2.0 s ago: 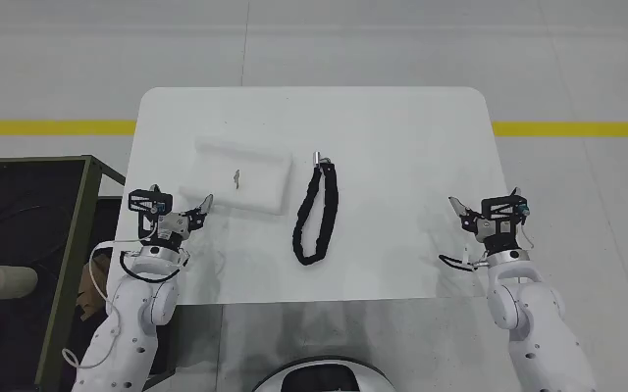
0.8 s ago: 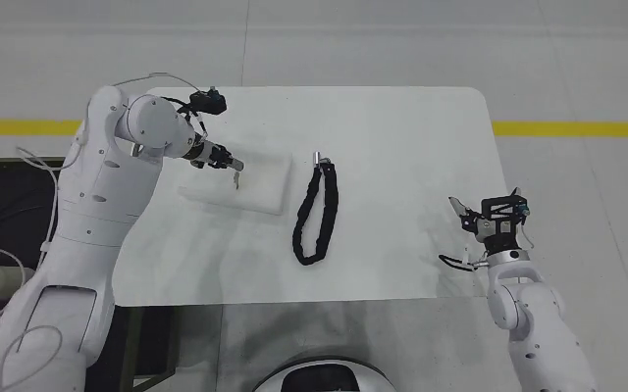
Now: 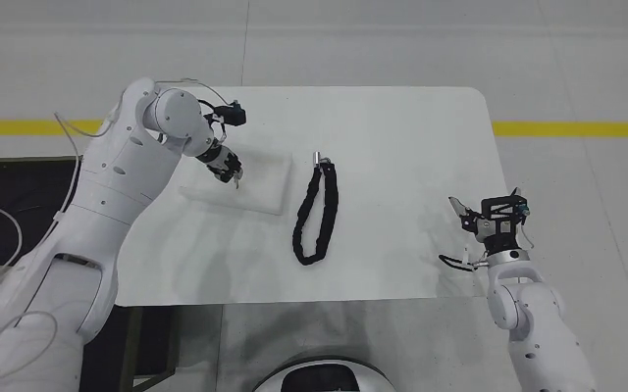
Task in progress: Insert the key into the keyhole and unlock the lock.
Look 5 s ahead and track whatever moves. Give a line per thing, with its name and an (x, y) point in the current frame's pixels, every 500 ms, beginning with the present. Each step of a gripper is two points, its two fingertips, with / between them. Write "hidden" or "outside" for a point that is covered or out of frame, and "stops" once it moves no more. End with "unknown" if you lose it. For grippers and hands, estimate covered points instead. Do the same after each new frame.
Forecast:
small silver key: (237, 178) (237, 180) (237, 177) (237, 166) (228, 160) stops
robot's left gripper: (232, 174)/(243, 177) (237, 173)/(240, 174) (238, 168)/(239, 168) (236, 152)/(236, 152) (220, 148)/(220, 148) stops
robot's right gripper: (449, 199)/(514, 191) (449, 199)/(514, 191) (449, 199)/(514, 191) (449, 199)/(514, 191) (449, 199)/(514, 191) (449, 199)/(514, 191) (380, 213)/(435, 186) (349, 209)/(403, 176) (302, 229)/(346, 212) (282, 198)/(334, 187) (278, 218)/(330, 207)

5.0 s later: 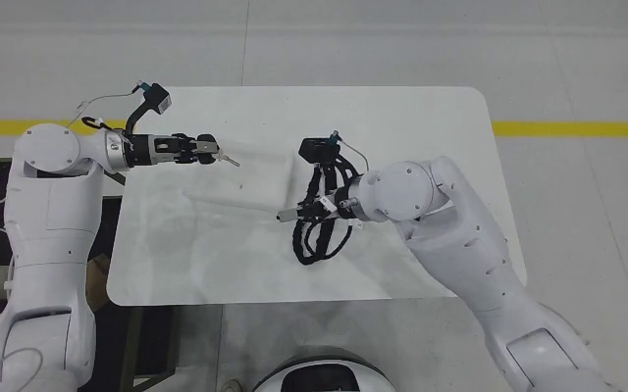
black chain lock with silver cylinder: (317, 210) (317, 210) (317, 210) (317, 210) (317, 210) (317, 210) (318, 208) (319, 202) (327, 189) (327, 171) (335, 182)
robot's right gripper: (279, 218)/(330, 207) (276, 190)/(331, 190) (275, 204)/(326, 209) (279, 180)/(327, 194) (294, 171)/(318, 178) (299, 172)/(324, 178) (315, 178)/(316, 178) (322, 169)/(323, 169) (336, 160)/(337, 160) (333, 134)/(333, 134) (342, 161)/(343, 161)

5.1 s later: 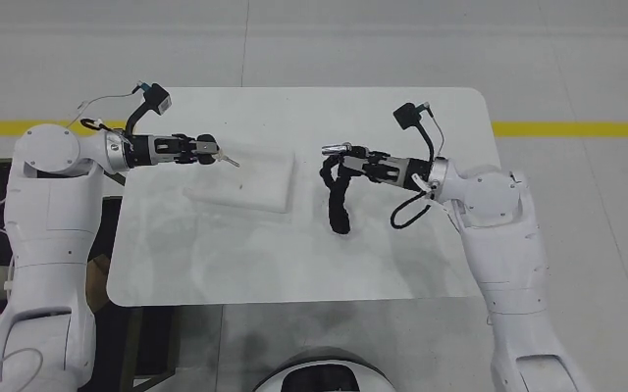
small silver key: (227, 159) (241, 157) (250, 156) (262, 160) (278, 168) (285, 170) (286, 169) (281, 178) (280, 180) (282, 179) (285, 181)
black chain lock with silver cylinder: (338, 185) (329, 184) (323, 194) (318, 203) (317, 203) (317, 207) (320, 204) (327, 212) (322, 211) stops
robot's left gripper: (220, 148)/(220, 148) (237, 148)/(236, 148) (234, 145)/(234, 145) (253, 154)/(253, 154) (266, 159)/(265, 159) (274, 161)/(273, 161) (274, 162)/(274, 162) (269, 171)/(268, 171) (269, 172)/(269, 172) stops
robot's right gripper: (342, 161)/(343, 161) (330, 178)/(330, 178) (331, 180)/(330, 179) (324, 184)/(324, 184) (323, 188)/(323, 188) (323, 191)/(323, 190) (324, 189)/(324, 189) (332, 198)/(331, 198) (324, 196)/(323, 195) stops

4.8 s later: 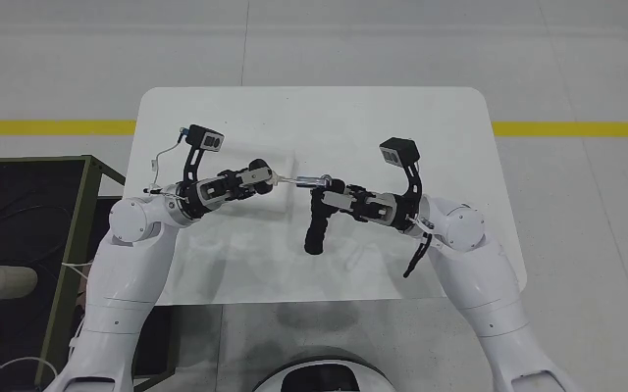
small silver key: (284, 179) (286, 183) (291, 189) (292, 191) (295, 186) (296, 182) (300, 176) (350, 157) (362, 140) (378, 142) (378, 142)
black chain lock with silver cylinder: (319, 211) (317, 214) (317, 213) (319, 212) (321, 207) (321, 204) (326, 200) (339, 201) (343, 205) stops
robot's left gripper: (273, 172)/(272, 172) (276, 177)/(275, 177) (283, 189)/(282, 189) (286, 197)/(286, 198) (292, 189)/(292, 190) (300, 182)/(300, 182) (291, 186)/(291, 189) (233, 135)/(238, 178) stops
robot's right gripper: (321, 197)/(320, 197) (318, 200)/(317, 200) (320, 198)/(320, 198) (324, 197)/(324, 196) (327, 191)/(327, 191) (327, 186)/(327, 186) (331, 181)/(331, 181) (371, 155)/(371, 155) (364, 155)/(385, 156) (364, 162)/(392, 156) (364, 162)/(392, 156)

